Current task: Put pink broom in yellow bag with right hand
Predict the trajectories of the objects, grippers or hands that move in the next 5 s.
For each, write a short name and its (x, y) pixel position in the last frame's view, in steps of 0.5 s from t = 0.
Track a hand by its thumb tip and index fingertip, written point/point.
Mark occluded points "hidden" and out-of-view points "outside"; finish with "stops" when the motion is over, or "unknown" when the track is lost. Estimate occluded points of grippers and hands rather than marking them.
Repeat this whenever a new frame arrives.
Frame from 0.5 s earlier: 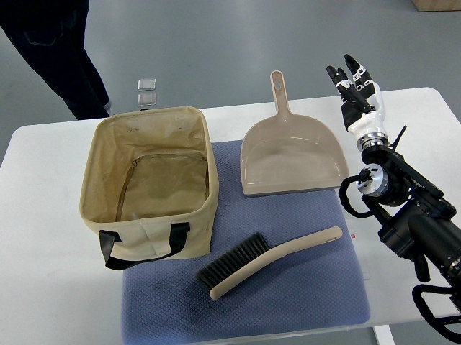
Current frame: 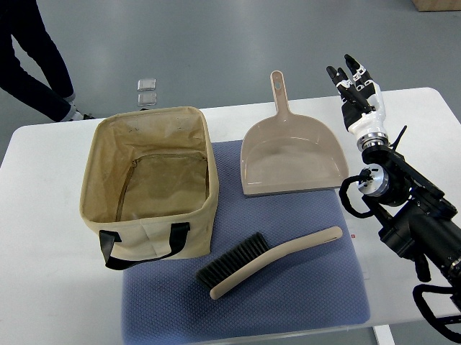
white and black five-fingered robot hand: (330, 69)/(347, 57) (329, 64)/(346, 45) (329, 60)/(344, 34) (314, 96)/(310, 62) (334, 163)/(309, 137) (333, 203)/(303, 182) (324, 235)/(293, 217) (319, 249)/(288, 232) (318, 247)/(289, 232) (313, 243)/(290, 232) (308, 232)/(291, 225)

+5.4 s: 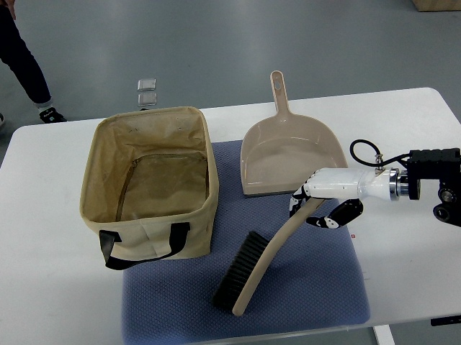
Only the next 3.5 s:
pink hand broom with black bristles: (264, 257) (281, 213) (300, 142) (265, 96) (195, 107) (176, 127) (171, 146) (165, 164)
white and black five-fingered robot hand: (308, 221)/(292, 216) (327, 179)/(310, 174) (352, 112)/(335, 105) (324, 63)/(305, 55) (249, 76)/(233, 68) (242, 78)/(230, 64) (254, 75)/(247, 52) (266, 71)/(264, 40)

